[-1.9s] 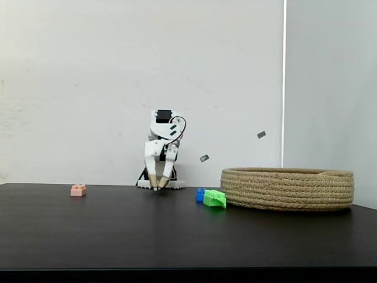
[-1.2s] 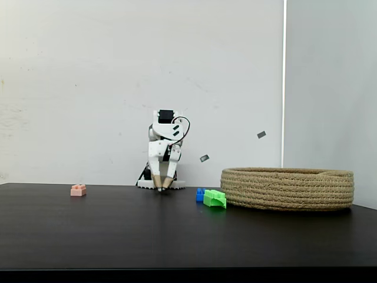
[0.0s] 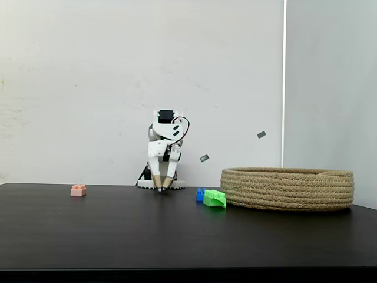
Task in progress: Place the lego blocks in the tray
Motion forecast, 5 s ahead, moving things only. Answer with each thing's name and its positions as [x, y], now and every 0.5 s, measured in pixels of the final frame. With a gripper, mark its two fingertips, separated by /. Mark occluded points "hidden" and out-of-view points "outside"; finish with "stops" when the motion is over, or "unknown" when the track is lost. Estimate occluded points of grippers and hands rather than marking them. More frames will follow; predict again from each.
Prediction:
blue lego block: [201, 195] [201, 195] [201, 195] [201, 195] [201, 195] [201, 195] [193, 193] [235, 137] hidden hidden hidden
gripper: [165, 188]/[165, 188] [168, 187]/[168, 187] [179, 171]/[177, 164] [185, 178]/[181, 174] [188, 186]/[185, 185] [195, 195]/[193, 195] [194, 192]/[193, 192] [219, 136]/[220, 133] [268, 131]/[277, 117] [217, 133]/[218, 120] [181, 165]/[179, 157]

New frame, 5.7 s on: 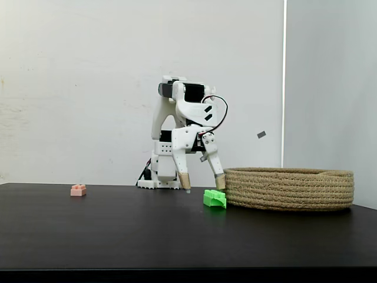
green lego block: [214, 199] [208, 199] [203, 199] hidden hidden hidden hidden hidden hidden hidden hidden
pink lego block: [78, 190] [78, 190] [78, 190] [78, 190] [78, 190] [78, 190] [78, 190] [78, 190] [78, 190] [77, 187] [90, 172]
gripper: [195, 192]/[194, 190] [196, 199]/[195, 197] [200, 205]/[200, 204] [216, 153]/[217, 149] [263, 135]/[266, 131] [220, 131]/[221, 117] [105, 158]/[90, 150] [76, 177]/[61, 173] [79, 190]/[68, 189] [78, 197]/[75, 197] [83, 176]/[80, 174]

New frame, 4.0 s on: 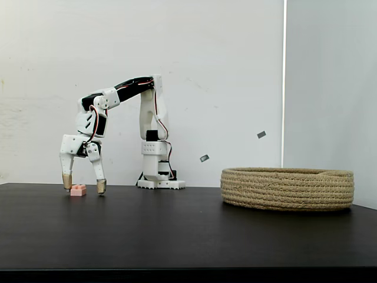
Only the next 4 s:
pink lego block: [78, 190] [77, 187] [90, 172] [169, 119] [243, 134] [247, 173] hidden hidden hidden
gripper: [79, 190]/[68, 189] [78, 197]/[75, 197] [83, 176]/[80, 174] [177, 118]/[176, 114] [246, 135]/[247, 132] [245, 146]/[247, 135] [194, 140]/[194, 140] [165, 177]/[165, 177] [164, 187]/[164, 187]

